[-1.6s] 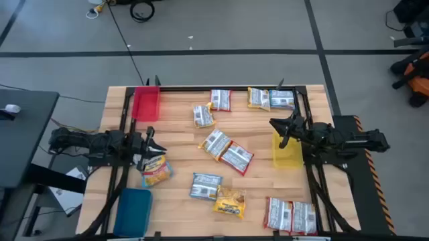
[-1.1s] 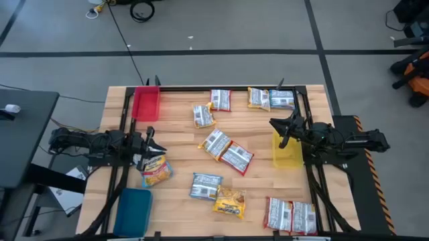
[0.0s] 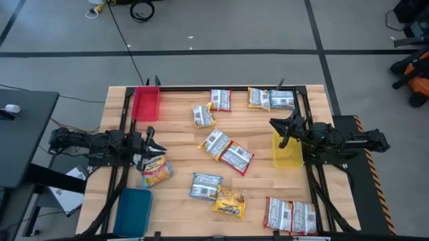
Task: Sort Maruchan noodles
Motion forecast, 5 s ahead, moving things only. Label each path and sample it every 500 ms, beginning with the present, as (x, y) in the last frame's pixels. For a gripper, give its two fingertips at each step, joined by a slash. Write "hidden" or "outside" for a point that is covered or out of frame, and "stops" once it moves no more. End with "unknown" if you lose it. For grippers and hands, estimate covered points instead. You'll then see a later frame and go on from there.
red noodle packet: (278, 214) (278, 214) (278, 214) (278, 214) (278, 214) (278, 214) (277, 214) (276, 213) (273, 204) (272, 184) (273, 146)
robot's right gripper: (269, 121)/(270, 119) (269, 121)/(270, 119) (269, 120)/(270, 118) (268, 124)/(269, 122) (242, 162)/(243, 159) (267, 210)/(268, 200) (272, 222)/(272, 210) (268, 213)/(268, 212) (265, 195)/(265, 195) (269, 187)/(269, 187) (271, 141)/(271, 141)

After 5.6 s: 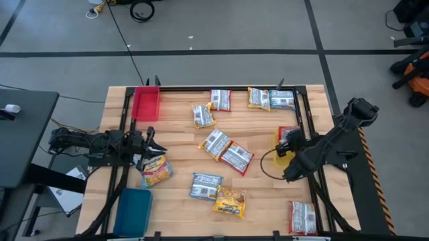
red noodle packet: (288, 139) (287, 139) (286, 139) (285, 139) (287, 137) (293, 130) (273, 137) (274, 137) (275, 138) (276, 138) (274, 134)
yellow plastic bin: (288, 149) (287, 147) (286, 145) (285, 143) (285, 142) (289, 133) (278, 141) stops
robot's right gripper: (291, 135)/(291, 135) (292, 130)/(292, 130) (289, 133)/(294, 132) (284, 143)/(291, 143) (275, 145)/(281, 146) (286, 140)/(292, 141) (273, 150)/(279, 149) (259, 139)/(269, 135) (263, 143)/(270, 139) (269, 142)/(269, 142) (273, 129)/(273, 129)

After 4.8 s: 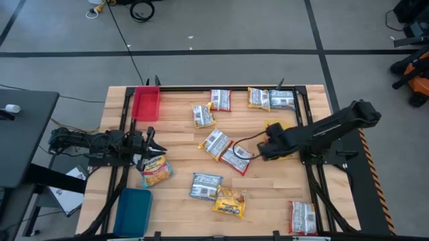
red noodle packet: (276, 138) (270, 127) (278, 125) (281, 125) (281, 126) (283, 126) (284, 126) (282, 129) (280, 132) (283, 132) (287, 130)
yellow plastic bin: (278, 140) (276, 140) (278, 137) (279, 134) (281, 133) (282, 132) (283, 131) (284, 131) (284, 133) (284, 137) (285, 138)
robot's right gripper: (272, 140)/(272, 140) (271, 124)/(271, 124) (282, 122)/(282, 122) (282, 121)/(282, 121) (287, 118)/(288, 118) (280, 125)/(285, 117) (286, 121)/(284, 113) (281, 126)/(279, 119) (280, 134)/(280, 133) (292, 132)/(292, 132) (298, 134)/(298, 134)

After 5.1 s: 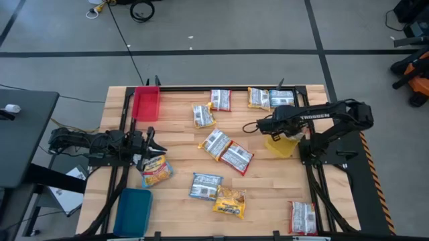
red noodle packet: (288, 130) (268, 142) hidden hidden hidden (295, 147) (296, 147) (298, 146) stops
yellow plastic bin: (286, 139) (269, 141) (271, 148) (273, 150) (277, 149) (280, 147) stops
robot's right gripper: (293, 132)/(294, 132) (261, 141)/(261, 141) (276, 149)/(276, 149) (289, 148)/(290, 148) (297, 144)/(298, 144) (270, 147)/(277, 144) (287, 146)/(287, 146) (293, 144)/(293, 144) (292, 142)/(293, 141) (275, 141)/(279, 140) (218, 165)/(221, 162)

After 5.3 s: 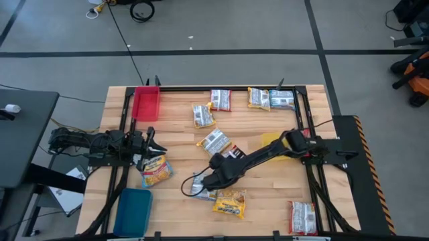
red noodle packet: (233, 163) (233, 163) (235, 162) (238, 159) (245, 155) (237, 164) (233, 170) (234, 172) (234, 172) (233, 171) (229, 169)
robot's right gripper: (225, 165)/(229, 161) (225, 169)/(230, 164) (227, 167)/(230, 164) (234, 149)/(235, 149) (252, 148)/(252, 148) (235, 178)/(235, 178) (239, 176)/(237, 176) (241, 188)/(247, 182) (234, 184)/(242, 187) (230, 172)/(239, 174) (231, 165)/(235, 165)

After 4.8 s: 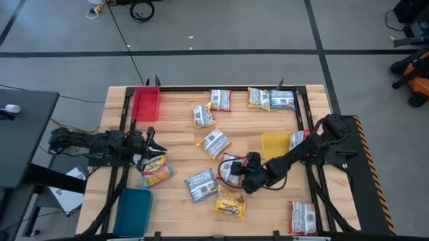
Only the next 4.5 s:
red noodle packet: (299, 143) (299, 143) (299, 143) (299, 143) (298, 146) (296, 150) (295, 154) (291, 153) (284, 144) (282, 142)
yellow plastic bin: (281, 146) (281, 146) (281, 146) (281, 146) (281, 146) (280, 150) (280, 156) (280, 158) (277, 151) (276, 149)
red noodle packet: (232, 170) (225, 168) (276, 145) (285, 146) (287, 145) (288, 144) (288, 143) (285, 142) (280, 136) (279, 134)
robot's right gripper: (231, 166)/(238, 167) (229, 159)/(230, 158) (266, 142)/(267, 142) (285, 137)/(286, 137) (292, 144)/(292, 143) (291, 146)/(292, 146) (290, 151)/(291, 150) (283, 149)/(283, 148) (276, 142)/(276, 142) (278, 142)/(281, 136)

